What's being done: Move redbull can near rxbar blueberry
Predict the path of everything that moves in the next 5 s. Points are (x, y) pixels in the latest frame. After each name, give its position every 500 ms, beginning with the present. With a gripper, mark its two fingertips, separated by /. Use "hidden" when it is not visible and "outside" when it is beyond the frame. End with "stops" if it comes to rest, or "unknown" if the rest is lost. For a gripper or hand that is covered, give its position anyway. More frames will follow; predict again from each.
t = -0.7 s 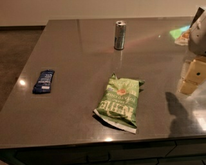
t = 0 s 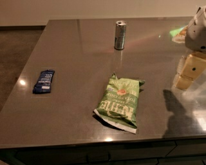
robot gripper: (177, 90)/(174, 39) (163, 77)/(167, 32) (148, 63)/(159, 25) (137, 53)/(152, 21) (130, 49)/(143, 23) (124, 44)/(135, 25) (119, 40)/(129, 24) (116, 35)/(125, 23) (113, 33)/(121, 22) (112, 32)/(118, 23) (111, 32)/(115, 24)

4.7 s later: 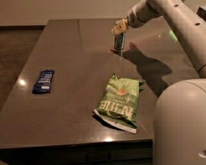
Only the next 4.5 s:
silver Red Bull can: (120, 35) (115, 35) (111, 34) (103, 35) (90, 39) (77, 45) (67, 52) (61, 60) (55, 64) (60, 64)
robot gripper: (113, 32)/(117, 24) (110, 32)/(114, 24) (106, 32)/(110, 24) (99, 33)/(103, 25) (87, 38)/(90, 29) (73, 45)/(77, 35) (64, 52)/(67, 41) (57, 60)/(61, 48) (51, 64)/(54, 53) (56, 65)/(59, 53)

